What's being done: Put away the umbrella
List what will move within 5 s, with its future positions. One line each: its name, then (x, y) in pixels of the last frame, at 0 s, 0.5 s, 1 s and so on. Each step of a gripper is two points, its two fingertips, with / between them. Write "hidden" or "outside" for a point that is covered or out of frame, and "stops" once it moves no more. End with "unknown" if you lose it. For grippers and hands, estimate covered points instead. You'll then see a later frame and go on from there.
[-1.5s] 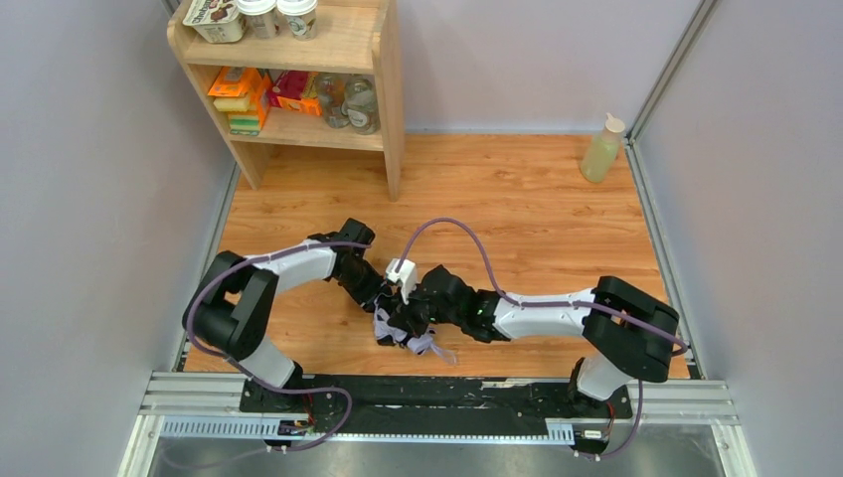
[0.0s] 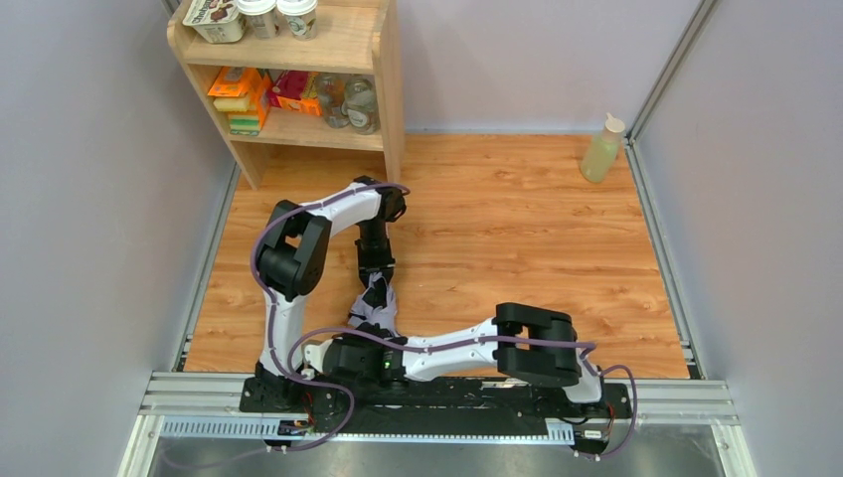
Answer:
lavender and black folded umbrella: (374, 314) (374, 313) (373, 312) (373, 311) (373, 311) (374, 309) (374, 303) (376, 304) (379, 302) (382, 298) (384, 296)
robot's left gripper: (372, 294)/(383, 293) (375, 289)/(386, 288) (378, 281)/(389, 279) (364, 290)/(375, 289) (372, 295)/(383, 294) (378, 284)/(389, 284) (378, 281)/(389, 281) (380, 286)/(391, 286) (383, 284)/(393, 284) (385, 281)/(396, 279) (387, 277)/(398, 276)
robot's right gripper: (366, 327)/(366, 327) (379, 333)/(379, 333) (390, 321)/(390, 321) (380, 312)/(380, 312) (368, 307)/(368, 307) (362, 324)/(362, 324) (367, 315)/(367, 315) (367, 315)/(367, 315) (363, 313)/(363, 312) (366, 309)/(367, 307) (369, 311)/(372, 303)

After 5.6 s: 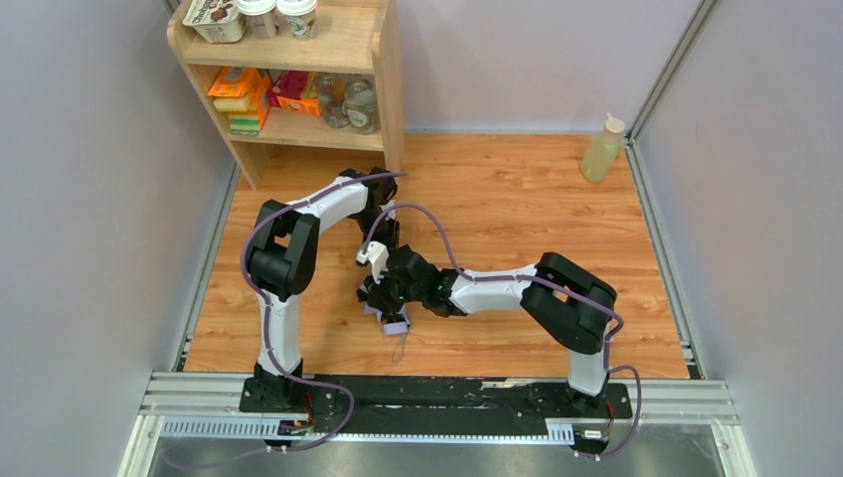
lavender and black folded umbrella: (386, 294) (392, 293) (405, 290) (394, 296) (386, 301) (393, 297) (406, 293) (379, 310) (379, 312) stops
robot's left gripper: (387, 275)/(397, 274) (386, 274)/(397, 271) (396, 269)/(406, 266) (388, 279)/(399, 276) (384, 283)/(394, 280) (385, 280)/(395, 277) (397, 274)/(407, 270) (380, 294)/(390, 290) stops
robot's right gripper: (371, 301)/(374, 297) (372, 298)/(375, 294) (392, 283)/(393, 282) (370, 310)/(374, 303) (369, 313)/(374, 303) (372, 292)/(372, 292) (385, 289)/(387, 285) (367, 318)/(385, 287) (391, 323)/(421, 301) (379, 332)/(398, 318) (374, 330)/(390, 321)

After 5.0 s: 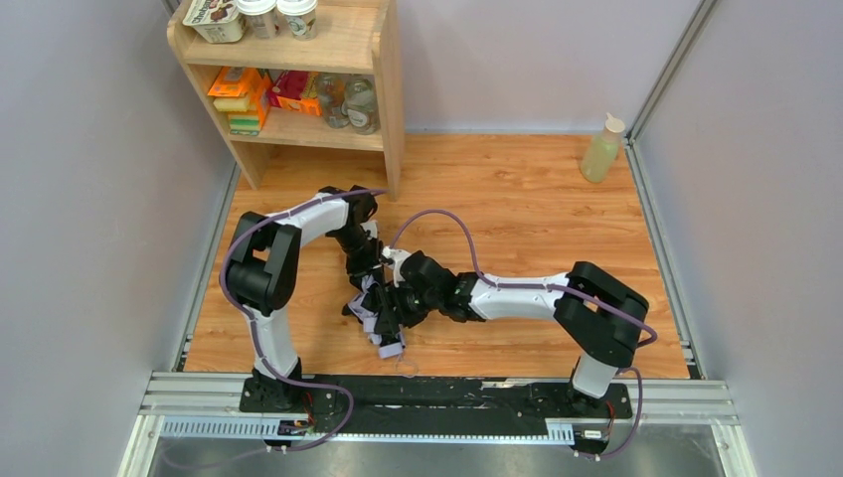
lavender and black folded umbrella: (375, 316) (375, 316) (370, 319) (377, 320) (382, 316) (388, 312) (390, 311) (391, 312) (393, 318) (394, 315) (400, 308)
robot's left gripper: (376, 297)/(387, 294) (375, 297)/(386, 293) (374, 301)/(384, 298) (377, 302)/(387, 297) (382, 298)/(392, 293) (385, 294)/(395, 289) (387, 293)/(396, 288) (389, 295)/(398, 290) (392, 303)/(401, 296) (391, 298)/(400, 292) (394, 291)/(403, 285)

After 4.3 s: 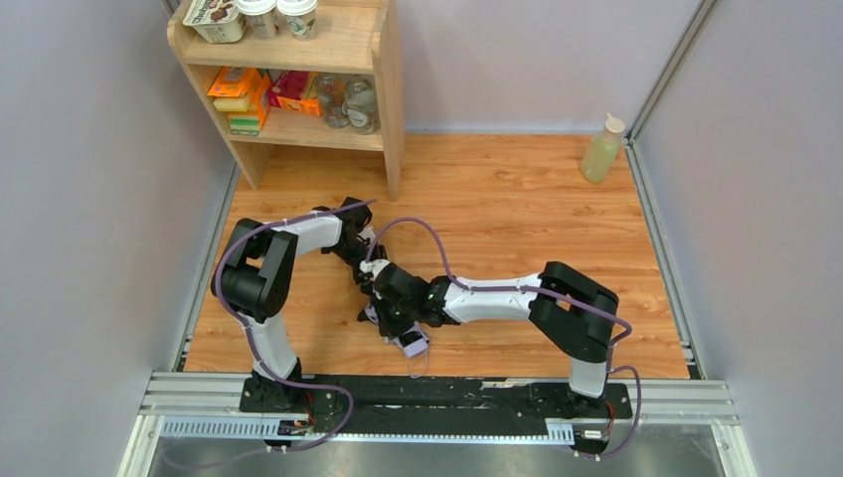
lavender and black folded umbrella: (393, 318) (398, 310) (403, 303) (406, 299) (409, 295) (408, 294) (406, 294) (407, 295) (410, 291) (415, 289) (417, 290)
robot's right gripper: (381, 332)/(381, 332) (387, 325)/(392, 322) (388, 325)/(397, 316) (395, 318)/(402, 310) (400, 313)/(409, 304) (406, 309)/(408, 306) (404, 309)/(404, 308) (408, 310)/(408, 310) (414, 303)/(414, 303) (422, 296)/(422, 296) (424, 298)/(424, 298)

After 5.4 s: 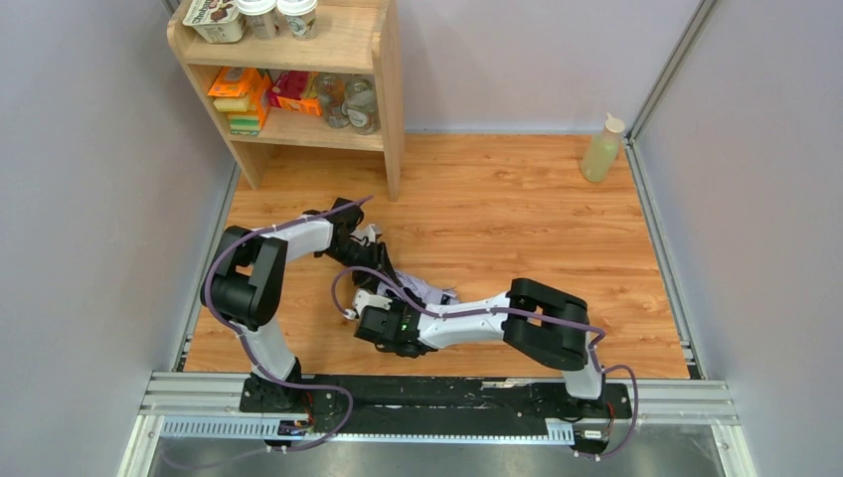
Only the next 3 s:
lavender and black folded umbrella: (415, 298) (403, 319) (386, 316) (371, 312) (371, 306) stops
robot's left gripper: (391, 303)/(401, 296) (381, 316)/(392, 308) (372, 320)/(383, 312) (349, 293)/(374, 279) (306, 230)/(334, 216) (321, 202)/(343, 205) unknown
robot's right gripper: (419, 309)/(419, 309) (405, 331)/(406, 331) (412, 335)/(422, 318) (428, 310)/(442, 294) (478, 275)/(515, 261) (648, 244)/(689, 250) unknown

